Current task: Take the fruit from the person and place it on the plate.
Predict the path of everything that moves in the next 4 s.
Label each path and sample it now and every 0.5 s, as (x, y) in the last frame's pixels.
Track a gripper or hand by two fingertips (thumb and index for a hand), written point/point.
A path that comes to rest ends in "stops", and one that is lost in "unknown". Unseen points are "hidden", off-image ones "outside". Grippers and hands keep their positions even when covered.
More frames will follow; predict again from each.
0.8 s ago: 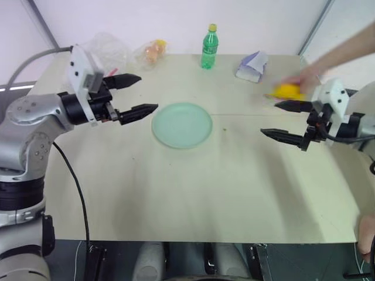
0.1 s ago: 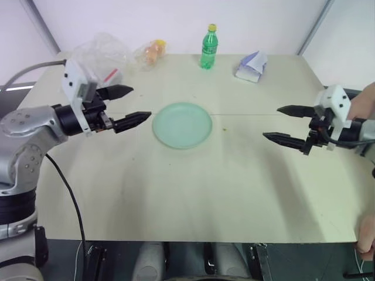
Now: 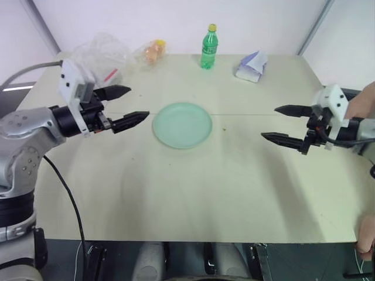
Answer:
yellow banana: hidden hidden (258, 35) (221, 40) (226, 37) (224, 36) (212, 48) (175, 108) (175, 109)
light green plate: (182, 125) (182, 125) (182, 125) (180, 125) (182, 125) (179, 125) (176, 125) (178, 126) (173, 129)
left gripper: (131, 89)/(149, 112) (131, 91)/(150, 114) (132, 88)/(152, 112) (134, 86)/(153, 109) (135, 85)/(155, 109) (135, 85)/(155, 109) (128, 93)/(148, 114) (113, 109)/(135, 128) (114, 108)/(138, 125)
right gripper: (274, 109)/(261, 134) (271, 108)/(258, 133) (272, 108)/(258, 132) (264, 80)/(246, 102) (238, 49)/(214, 56) (233, 46)/(215, 50) (223, 62)/(209, 65) (184, 105)/(176, 120) (190, 108)/(180, 126)
human hand on the left: outside outside (249, 2)/(248, 21) (191, 5)/(199, 18) (197, 4)/(205, 16) (193, 4)/(201, 17) (248, 15)/(238, 8) (343, 125)/(302, 98) (343, 128)/(301, 99)
human hand on the right: (358, 246)/(366, 258) (358, 246)/(366, 259) (358, 246)/(366, 259) outside (360, 244)/(367, 256) (357, 240)/(365, 253) (354, 238)/(363, 252) (356, 244)/(363, 255) (356, 243)/(363, 253)

